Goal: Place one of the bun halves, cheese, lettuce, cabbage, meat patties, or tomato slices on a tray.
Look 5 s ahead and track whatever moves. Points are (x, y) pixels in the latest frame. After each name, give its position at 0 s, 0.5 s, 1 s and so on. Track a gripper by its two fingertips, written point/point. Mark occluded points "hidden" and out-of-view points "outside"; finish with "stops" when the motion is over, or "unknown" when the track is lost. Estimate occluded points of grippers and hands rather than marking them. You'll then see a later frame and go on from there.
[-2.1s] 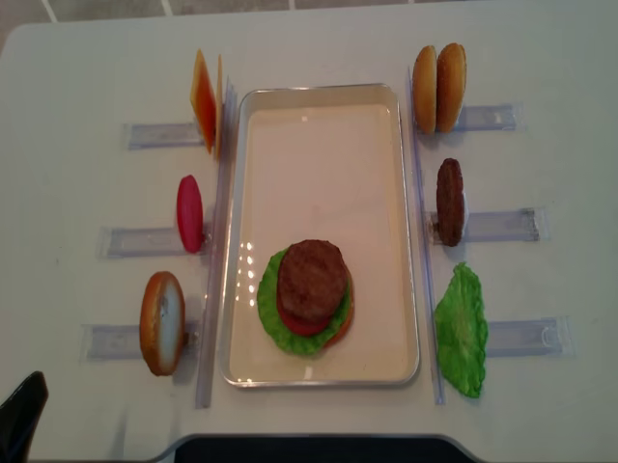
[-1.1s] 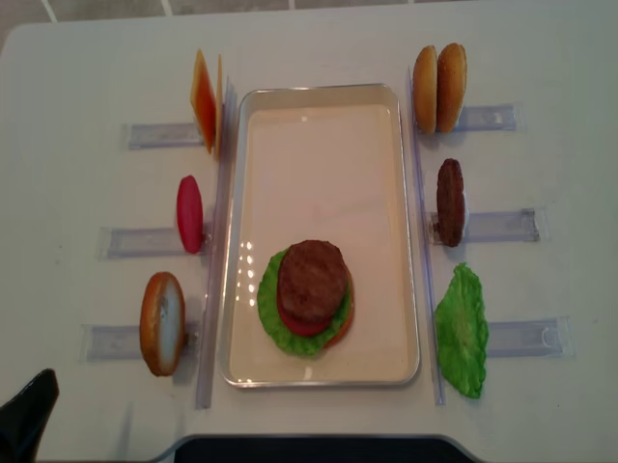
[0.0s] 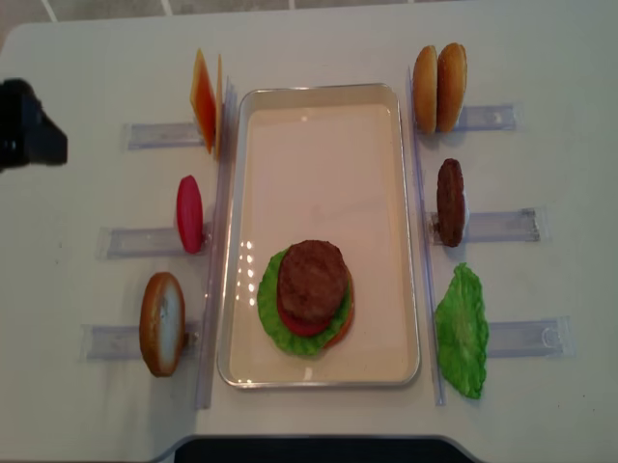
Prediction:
orange cheese slice: (218, 106) (218, 106) (218, 106) (218, 106) (218, 106) (218, 106) (218, 106) (218, 106) (218, 106) (215, 103) (205, 72)
black robot gripper: (0, 166)/(64, 160) (39, 95)/(95, 88) (78, 23)/(127, 16) (108, 43)/(156, 37) (164, 59)/(211, 59) (199, 83)/(245, 87) (199, 89)/(243, 94) (198, 96)/(240, 103) (211, 98)/(224, 100) (213, 93)/(219, 95) (199, 56)/(204, 57)

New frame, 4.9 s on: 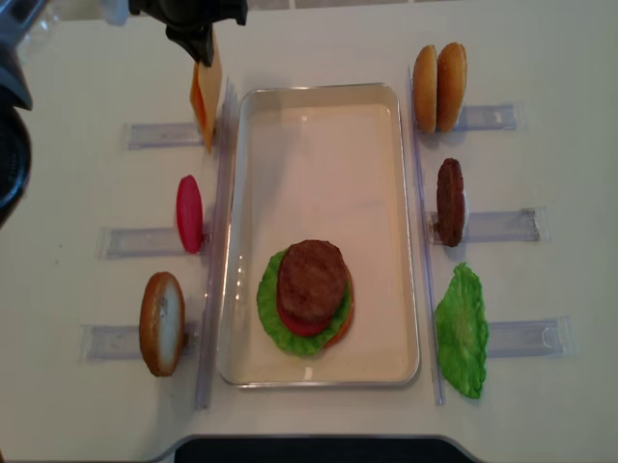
orange cheese slice: (210, 80) (206, 43) (235, 59) (264, 127) (285, 205) (331, 262) (325, 272) (319, 283) (312, 287) (307, 287) (301, 293)
black robot gripper: (205, 65)/(210, 67) (196, 25)/(202, 26) (225, 41)/(231, 43) (255, 114)/(262, 116) (275, 195)/(283, 197) (320, 252)/(328, 254) (311, 261)/(318, 263) (301, 271)/(309, 273) (290, 275)/(297, 277) (281, 276)/(293, 277) (262, 279)/(299, 280)

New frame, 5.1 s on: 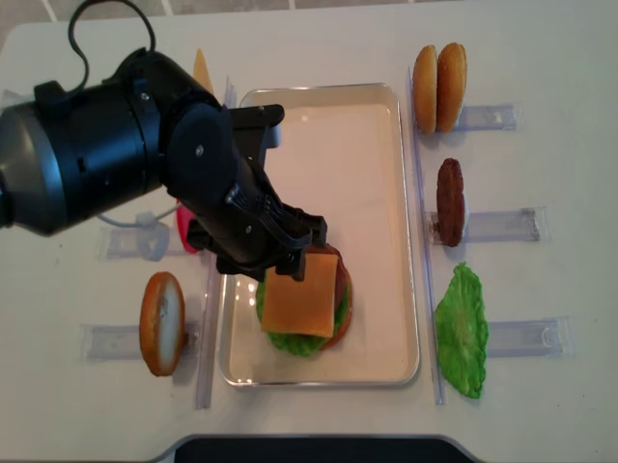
black robot gripper: (259, 280)/(300, 281) (229, 265)/(281, 271) (199, 250)/(261, 262) (160, 227)/(223, 232) (97, 204)/(159, 205) (38, 199)/(102, 198) (16, 229)/(85, 224) (0, 345)/(52, 338) (0, 379)/(33, 373) (0, 376)/(20, 372) (0, 376)/(20, 372)

